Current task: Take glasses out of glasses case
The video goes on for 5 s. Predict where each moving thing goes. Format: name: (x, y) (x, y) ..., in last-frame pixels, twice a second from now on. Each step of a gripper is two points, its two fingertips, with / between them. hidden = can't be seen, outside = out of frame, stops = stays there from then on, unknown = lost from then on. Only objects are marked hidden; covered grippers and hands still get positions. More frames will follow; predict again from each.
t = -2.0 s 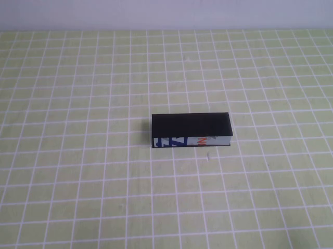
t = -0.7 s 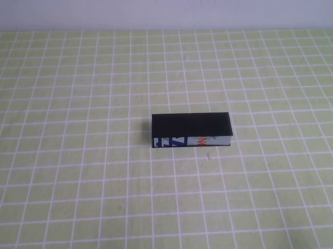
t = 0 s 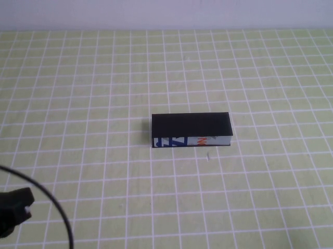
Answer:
robot's left gripper: (25, 197)/(25, 197) (94, 125)/(94, 125) (158, 89)/(158, 89) (163, 111)/(163, 111) (163, 112)/(163, 112) (163, 113)/(163, 113) (160, 113)/(160, 113) (161, 113)/(161, 113) (162, 114)/(162, 114) (161, 114)/(161, 114) (160, 111)/(160, 111)
robot's right gripper: outside outside outside outside outside outside (237, 127)/(237, 127) (197, 145)/(201, 130) (195, 138)/(199, 123) (196, 134)/(197, 128) (193, 118)/(194, 117)

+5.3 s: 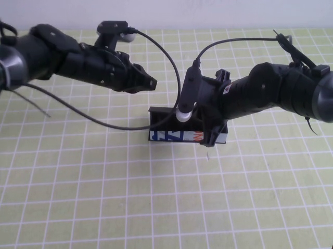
black glasses case with printed side: (188, 126) (189, 127) (189, 127) (188, 127) (187, 127) (187, 127) (187, 128) (188, 125) (190, 118) (189, 123) (191, 118)
robot's left gripper: (155, 86)/(155, 86) (165, 137)/(165, 137) (171, 134)/(171, 135) (170, 127)/(170, 127) (171, 131)/(171, 131) (173, 121)/(173, 121) (173, 122)/(173, 122) (173, 122)/(173, 122) (173, 122)/(173, 122) (173, 122)/(173, 122) (153, 96)/(153, 96)
robot's right gripper: (193, 116)/(193, 116) (192, 116)/(193, 116) (192, 116)/(193, 115) (192, 116)/(192, 115) (191, 116)/(191, 115) (191, 116)/(191, 116) (188, 118)/(189, 114) (185, 143)/(186, 143) (190, 97)/(190, 97) (195, 105)/(195, 105) (191, 95)/(191, 95)

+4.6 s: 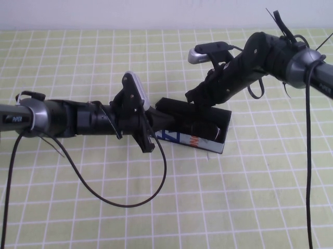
black glasses case with printed side: (189, 126) (191, 116) (192, 116) (192, 114) (191, 116) (189, 117) stops
black-framed glasses: (188, 129) (188, 129) (189, 129) (190, 125) (190, 123) (191, 120) (202, 114) (257, 99) (268, 166) (262, 190) (261, 191)
robot's left gripper: (173, 122)/(173, 122) (138, 92)/(138, 92) (127, 100)/(127, 100) (128, 101)/(129, 101) (129, 101)/(129, 101) (129, 102)/(129, 102) (130, 101)/(130, 101) (126, 80)/(126, 80) (125, 82)/(125, 82) (125, 87)/(125, 87) (89, 64)/(89, 64)
robot's right gripper: (195, 105)/(195, 105) (187, 106)/(187, 106) (187, 125)/(191, 114) (184, 124)/(189, 113) (185, 135)/(189, 124) (183, 131)/(186, 125) (182, 107)/(183, 106) (247, 81)/(248, 80) (265, 169)/(266, 169) (254, 178)/(270, 180) (311, 166)/(314, 166)

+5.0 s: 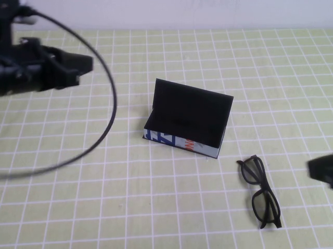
robot's left gripper: (89, 64)/(89, 64) outside (7, 206)/(7, 206) (5, 207)/(5, 207) (5, 207)/(5, 207) (6, 207)/(6, 207) (6, 207)/(6, 207) (6, 207)/(7, 208) (0, 206)/(0, 206) outside outside
robot's right gripper: (311, 166)/(314, 166) outside outside outside outside outside outside stops

